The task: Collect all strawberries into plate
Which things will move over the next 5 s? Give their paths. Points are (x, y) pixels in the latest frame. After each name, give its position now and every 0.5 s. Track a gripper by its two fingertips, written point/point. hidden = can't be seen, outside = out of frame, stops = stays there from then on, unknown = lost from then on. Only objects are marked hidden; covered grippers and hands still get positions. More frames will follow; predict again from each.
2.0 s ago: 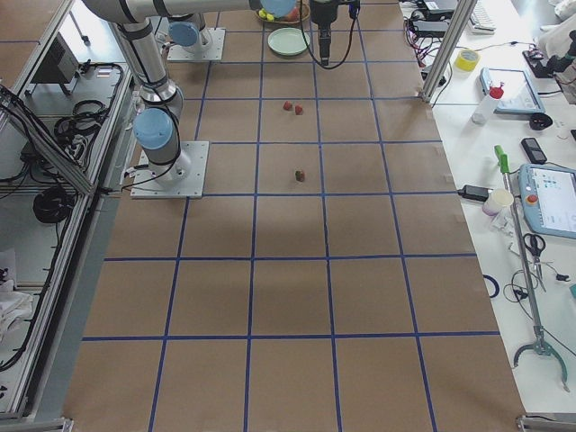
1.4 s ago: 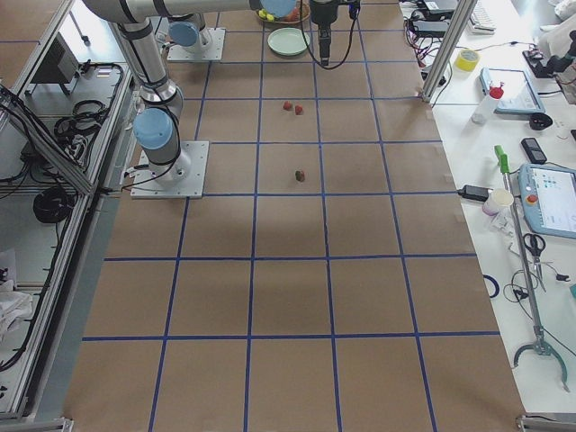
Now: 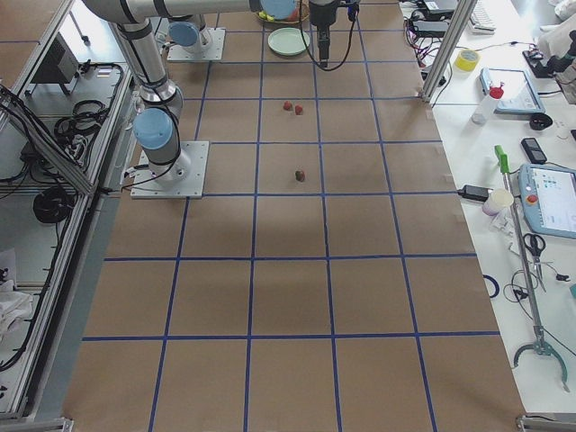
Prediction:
red strawberry: (287, 105) (287, 105) (287, 105) (287, 105) (287, 105) (288, 104) (292, 96) (296, 90) hidden hidden hidden
robot's right gripper: (324, 48)/(324, 67) (314, 62)/(314, 80) (304, 74)/(301, 90) (294, 89)/(290, 104) (290, 95)/(286, 109) (285, 100)/(282, 112) (288, 102)/(287, 107) (294, 84)/(293, 89) (291, 73)/(290, 78) (293, 71)/(290, 82) (304, 73)/(303, 89)

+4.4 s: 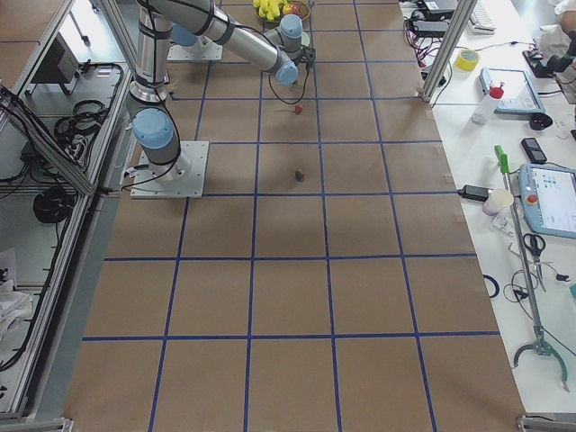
robot's left gripper: outside outside outside outside outside outside outside/(296, 1) outside/(296, 3) outside outside outside
robot's right gripper: (291, 74)/(289, 81) (301, 66)/(299, 83) (305, 95)/(305, 110) (301, 103)/(301, 118) (299, 100)/(298, 116) (295, 106)/(295, 119) (297, 111)/(297, 111) (300, 109)/(300, 109) (300, 105)/(300, 115) (305, 107)/(305, 118) (308, 111)/(307, 120)

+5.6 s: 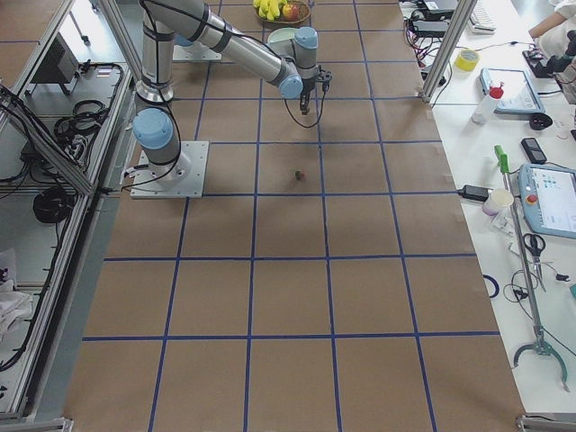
red strawberry: (305, 109) (301, 99) (298, 88) (299, 87) (303, 92) hidden hidden hidden hidden hidden hidden
dark red strawberry: (300, 175) (300, 175) (300, 175) (300, 175) (300, 175) (300, 175) (300, 175) (300, 175) (302, 172) (305, 168) (304, 143)
robot's right gripper: (305, 109)/(304, 115) (297, 81)/(296, 87) (296, 78)/(295, 83) (300, 74)/(296, 86) (311, 80)/(309, 95) (315, 123)/(316, 140) (301, 152)/(302, 170) (298, 160)/(299, 178) (300, 165)/(301, 179) (301, 169)/(302, 175) (310, 132)/(312, 138)

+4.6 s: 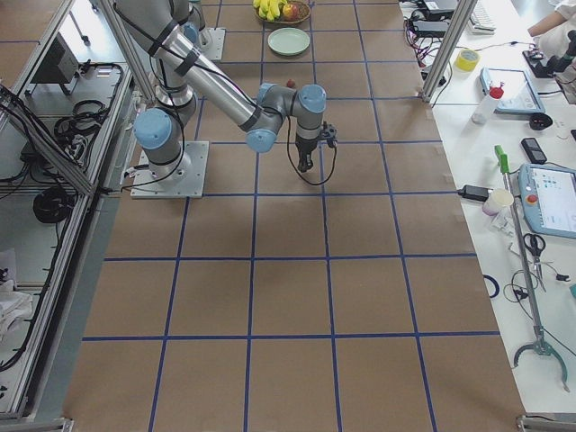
dark red strawberry: (306, 166) (304, 134) (301, 102) (299, 70) (298, 74) (298, 77) stops
robot's left gripper: outside outside outside outside outside outside outside outside/(292, 6) (297, 3)/(299, 13) (302, 29)/(305, 39) (295, 48)/(300, 58)
robot's right gripper: (302, 165)/(304, 172) (311, 116)/(312, 122) (303, 83)/(302, 89) (301, 70)/(299, 75) (295, 70)/(294, 76) (297, 68)/(295, 75) (311, 65)/(308, 80) (335, 83)/(333, 102) (328, 65)/(326, 85) (313, 32)/(318, 49) (313, 36)/(321, 53)

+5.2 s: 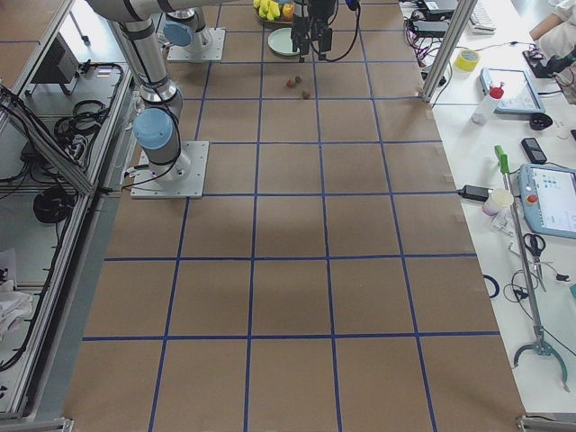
dark red strawberry: (298, 79) (298, 79) (298, 79) (300, 75) (307, 60) (308, 48) (300, 40) (291, 32) (280, 38) (275, 41) (275, 41)
robot's left gripper: (294, 52)/(301, 62) (294, 64)/(303, 73) (292, 71)/(302, 80) (293, 77)/(299, 82) (302, 73)/(305, 76) (308, 39)/(311, 43) (296, 25)/(298, 30) (287, 30)/(288, 35) (286, 30)/(289, 37) (296, 29)/(302, 41) (302, 53)/(308, 63)
robot's right gripper: (314, 41)/(322, 59) (315, 45)/(322, 63) (317, 49)/(324, 67) (318, 47)/(325, 65) (323, 37)/(331, 54) (319, 38)/(327, 55) (319, 38)/(324, 55) (324, 41)/(327, 58) (321, 48)/(324, 66) stops

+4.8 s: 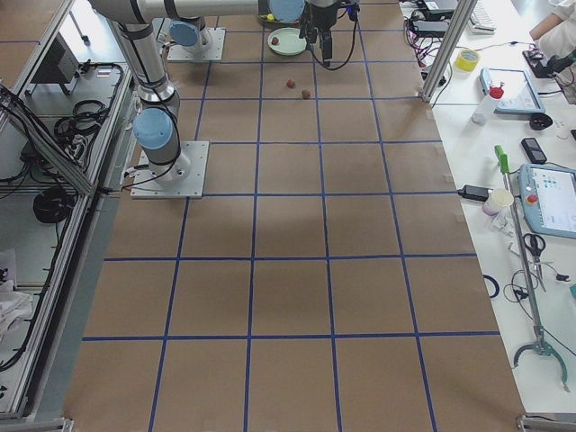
red strawberry: (291, 84) (291, 84) (291, 83) (293, 75) (295, 67) (295, 52) (296, 34) (300, 37) stops
robot's left gripper: (301, 40)/(307, 51) (298, 65)/(303, 74) (290, 76)/(294, 85) (290, 82)/(292, 85) (306, 57)/(308, 61) (299, 32)/(300, 37) (291, 32)/(292, 36) (294, 27)/(297, 38) (305, 41)/(310, 50) (308, 64)/(317, 72) (304, 81)/(314, 89)
robot's right gripper: (323, 49)/(326, 66) (310, 48)/(312, 65) (303, 49)/(305, 66) (315, 45)/(318, 63) (300, 49)/(303, 66) (297, 47)/(299, 64) (314, 42)/(317, 59) (315, 42)/(318, 59) (317, 44)/(320, 62) stops

